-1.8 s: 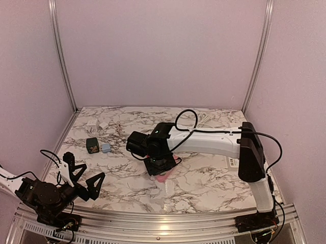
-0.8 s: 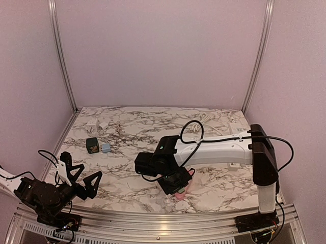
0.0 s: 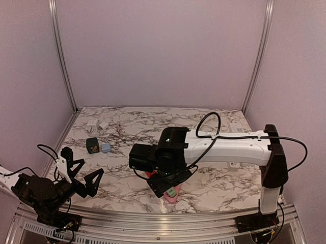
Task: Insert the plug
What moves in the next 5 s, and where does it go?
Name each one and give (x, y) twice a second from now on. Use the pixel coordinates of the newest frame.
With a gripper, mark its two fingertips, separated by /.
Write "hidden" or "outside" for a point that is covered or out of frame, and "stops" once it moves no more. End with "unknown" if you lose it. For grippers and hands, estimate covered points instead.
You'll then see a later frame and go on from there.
pink triangular power strip: (169, 185) (169, 185) (169, 185) (169, 186) (170, 186) (169, 185) (147, 153) (112, 137) (82, 132) (74, 143) (73, 150)
red cube adapter: (156, 176) (156, 176) (156, 176) (157, 176) (158, 177) (156, 176) (133, 146) (99, 135) (71, 134) (65, 145) (65, 152)
light green plug: (170, 191) (170, 191) (170, 191) (170, 192) (171, 192) (170, 191) (151, 156) (118, 135) (88, 126) (79, 133) (77, 139)
robot's left gripper: (84, 161)/(103, 171) (116, 153)/(135, 167) (149, 164)/(161, 181) (153, 166)/(163, 180) (155, 170)/(162, 180) (153, 169)/(161, 178) (127, 139)/(138, 144) (83, 122)/(96, 122) (61, 130)/(73, 125) (55, 143)/(65, 135) (57, 151)/(66, 143)
robot's right gripper: (160, 191)/(179, 178) (185, 173)/(210, 167) (182, 183)/(207, 179) (180, 184)/(205, 179) (183, 183)/(207, 179) (184, 184)/(207, 180) (185, 185)/(209, 181) (185, 185)/(208, 181) (185, 186)/(208, 182) (183, 188)/(206, 183) (178, 192)/(201, 187)

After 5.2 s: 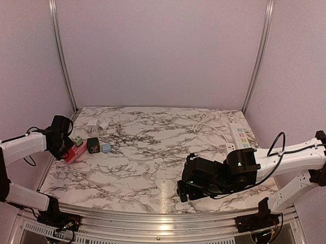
pink triangular power strip: (74, 150) (75, 149) (81, 147) (81, 147) (78, 149) stops
red cube adapter: (67, 153) (69, 152) (75, 150) (74, 151) (71, 152) stops
light green plug: (78, 141) (79, 139) (86, 137) (85, 137) (81, 139) (80, 142) stops
dark green cube adapter: (93, 145) (94, 145) (100, 145) stops
robot's left gripper: (59, 153)/(68, 144) (63, 153)/(70, 144) (69, 151)/(76, 142) (66, 152)/(74, 143) (62, 152)/(70, 143) (61, 154)/(69, 145) (59, 153)/(71, 140) (61, 143)/(73, 127) (82, 151)/(97, 143) (87, 154)/(101, 149) (87, 153)/(101, 149)
robot's right gripper: (177, 192)/(201, 187) (174, 193)/(198, 188) (173, 193)/(196, 188) (175, 194)/(199, 188) (175, 194)/(198, 188) (176, 194)/(199, 189) (176, 194)/(199, 188) (192, 171)/(214, 171) (220, 149)/(240, 156) (222, 156)/(240, 162) (221, 157)/(239, 163)

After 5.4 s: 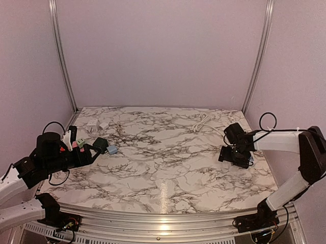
white corded power strip: (232, 157) (232, 156) (234, 155) hidden hidden (160, 160) stops
robot's left gripper: (87, 155)/(100, 151) (87, 155)/(100, 151) (89, 157)/(103, 153) (90, 157)/(103, 152) (89, 158)/(103, 153) (88, 148)/(104, 143) (89, 137)/(108, 134) (86, 142)/(106, 140) (88, 143)/(107, 144) (92, 144)/(108, 144) (96, 143)/(107, 143)
robot's right gripper: (222, 159)/(240, 164) (225, 161)/(237, 164) (222, 165)/(229, 167) (202, 169)/(210, 171) (166, 165)/(174, 166) (152, 171)/(169, 172) (182, 159)/(202, 163) (194, 166)/(214, 171) (193, 171)/(212, 175) (191, 173)/(210, 177) (188, 175)/(208, 179)

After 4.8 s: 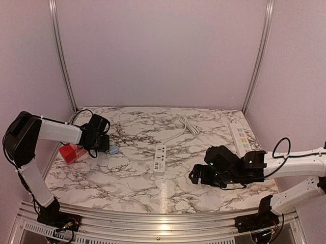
dark green cube adapter: (102, 144) (107, 142) (112, 139) (117, 142) (122, 141) (127, 141) (137, 149) (143, 159) stops
robot's left gripper: (95, 143)/(107, 143) (95, 138)/(106, 136) (105, 137)/(115, 135) (108, 143)/(118, 140) (113, 144)/(121, 141) (120, 142)/(125, 141) (131, 147)/(131, 150) (141, 156)/(138, 162) stops
robot's right gripper: (189, 176)/(209, 179) (163, 155)/(186, 161) (147, 152)/(173, 159) (168, 135)/(190, 146) (185, 157)/(206, 163) (169, 157)/(186, 155) (144, 161)/(162, 150) (139, 162)/(151, 152) (145, 171)/(153, 161) (141, 174)/(149, 163) (139, 173)/(147, 162)

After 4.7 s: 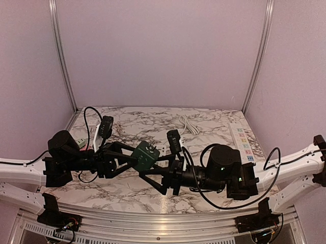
dark green cube adapter: (145, 158) (143, 158) (138, 157) (139, 159) (139, 163) (138, 163) (146, 163) (153, 166) (155, 167) (155, 168) (158, 169)
robot's left gripper: (141, 153)/(137, 161) (140, 154)/(136, 162) (138, 152)/(136, 159) (141, 155)/(139, 162) (141, 158)/(136, 166) (142, 158)/(137, 167) (136, 148)/(135, 159) (138, 146)/(149, 156) (146, 155)/(158, 166) (152, 155)/(165, 166) (152, 160)/(164, 171)
robot's right gripper: (140, 174)/(148, 164) (141, 169)/(145, 164) (143, 166)/(145, 164) (141, 176)/(148, 166) (135, 179)/(142, 168) (133, 176)/(138, 168) (141, 176)/(148, 169) (149, 173)/(159, 166) (148, 177)/(159, 169) (148, 178)/(159, 171) (154, 178)/(164, 169)

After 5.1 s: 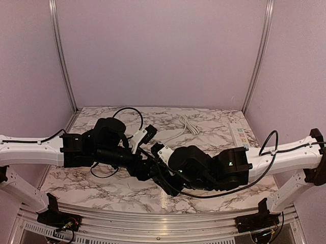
dark green cube adapter: (159, 170) (164, 170) (167, 171) (168, 170) (167, 169) (168, 167) (163, 166) (163, 169) (161, 171) (159, 173) (157, 172)
robot's left gripper: (153, 160)/(165, 172) (160, 164)/(167, 169) (159, 162)/(167, 167) (161, 162)/(167, 165) (158, 162)/(164, 165) (151, 165)/(161, 172) (150, 168)/(159, 175) (149, 163)/(155, 171) (152, 166)/(161, 172) (156, 167)/(161, 170) (152, 166)/(156, 170)
robot's right gripper: (155, 179)/(165, 170) (161, 178)/(171, 168) (161, 177)/(172, 167) (164, 176)/(174, 166) (162, 176)/(171, 166) (165, 174)/(175, 164) (161, 174)/(171, 164) (162, 176)/(172, 166) (154, 181)/(164, 170) (155, 181)/(165, 170) (152, 175)/(174, 156)

